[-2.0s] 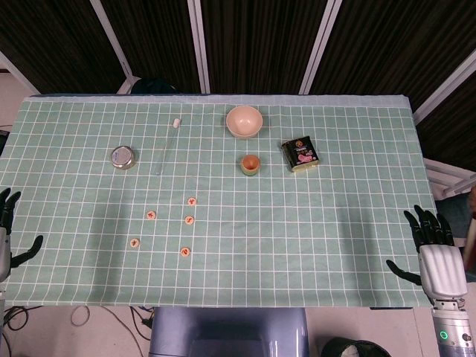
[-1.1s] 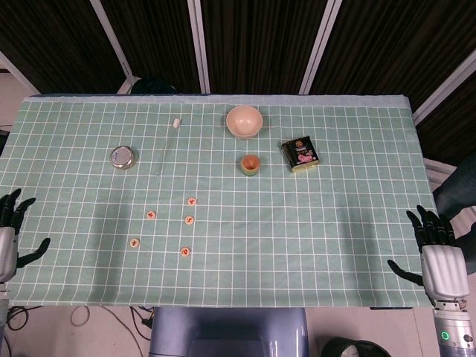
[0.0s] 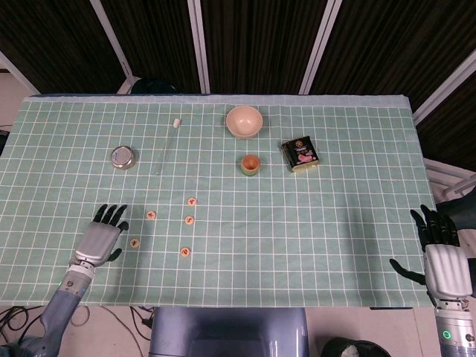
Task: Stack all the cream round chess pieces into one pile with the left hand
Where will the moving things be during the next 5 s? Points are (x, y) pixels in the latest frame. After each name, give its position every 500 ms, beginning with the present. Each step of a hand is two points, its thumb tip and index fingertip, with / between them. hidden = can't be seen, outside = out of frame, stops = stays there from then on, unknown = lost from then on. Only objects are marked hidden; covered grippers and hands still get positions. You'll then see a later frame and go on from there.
cream round chess piece: (135, 242) (135, 242) (134, 242) (135, 237) (142, 214) hidden hidden hidden hidden hidden hidden
left robot hand: (120, 250)/(127, 228) (132, 248)/(138, 233) (135, 248)/(139, 237) (136, 242)/(139, 232) (144, 220)/(147, 210) (148, 218)/(152, 207) (152, 220)/(157, 208) (151, 220)/(155, 208) (150, 219)/(155, 208) (151, 221)/(155, 207) (171, 225)/(178, 208)

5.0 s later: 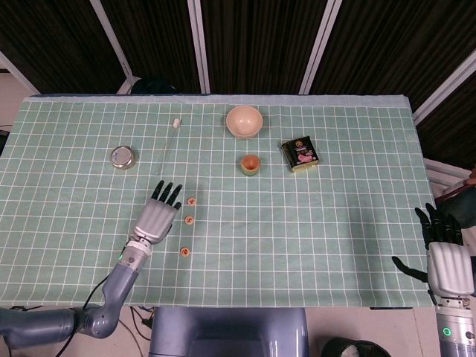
cream round chess piece: (189, 220) (189, 220) (189, 220) hidden hidden (144, 207) (142, 210) hidden hidden hidden hidden
left robot hand: (171, 225)/(178, 208) (184, 225)/(190, 212) (188, 225)/(193, 214) (187, 225)/(193, 214) (172, 219)/(177, 207) (143, 213)/(147, 201) (141, 217)/(145, 205) (146, 219)/(150, 207) (147, 219)/(151, 207) (147, 219)/(151, 206) (150, 217)/(156, 201)

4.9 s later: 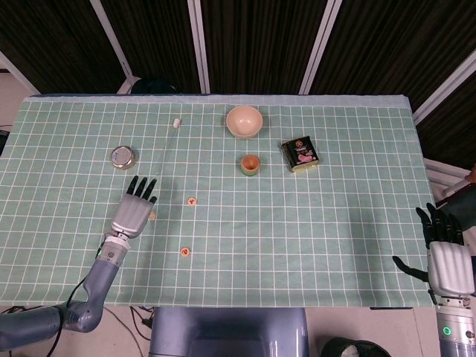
cream round chess piece: (192, 202) (192, 202) (192, 202) (192, 202) hidden hidden (181, 200) (152, 208) (141, 212) (145, 211) (146, 211)
left robot hand: (147, 219)/(153, 204) (163, 210)/(170, 190) (179, 212)/(186, 191) (189, 210)/(194, 193) (190, 208)/(196, 195) (190, 208)/(196, 196) (182, 207)/(187, 194) (151, 214)/(156, 203) (140, 217)/(144, 206) (144, 217)/(148, 206) (146, 216)/(150, 206)

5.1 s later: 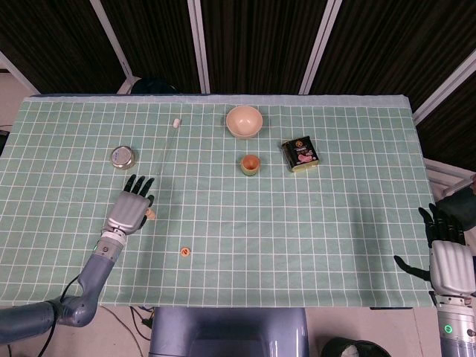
cream round chess piece: (185, 252) (185, 252) (185, 252) (185, 252) (185, 252) (185, 252) (185, 252) (185, 252) (182, 246) (168, 229) (145, 210)
left robot hand: (146, 216)/(150, 206) (147, 217)/(152, 206) (153, 222)/(159, 208) (169, 244)/(180, 225) (174, 254)/(185, 237) (178, 258)/(189, 243) (181, 257)/(190, 245) (182, 257)/(190, 247) (180, 251)/(187, 240) (167, 234)/(173, 223) (145, 216)/(148, 205)

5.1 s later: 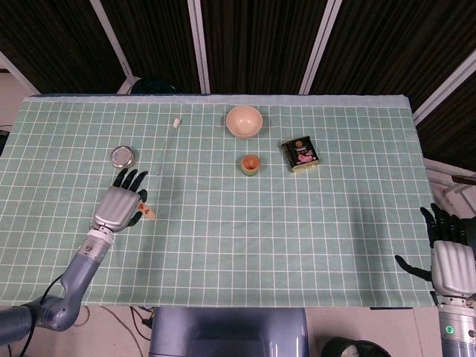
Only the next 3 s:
left robot hand: (141, 213)/(144, 202) (145, 214)/(148, 204) (146, 216)/(150, 205) (145, 216)/(148, 205) (145, 216)/(149, 205) (147, 215)/(153, 197) (104, 221)/(105, 186)

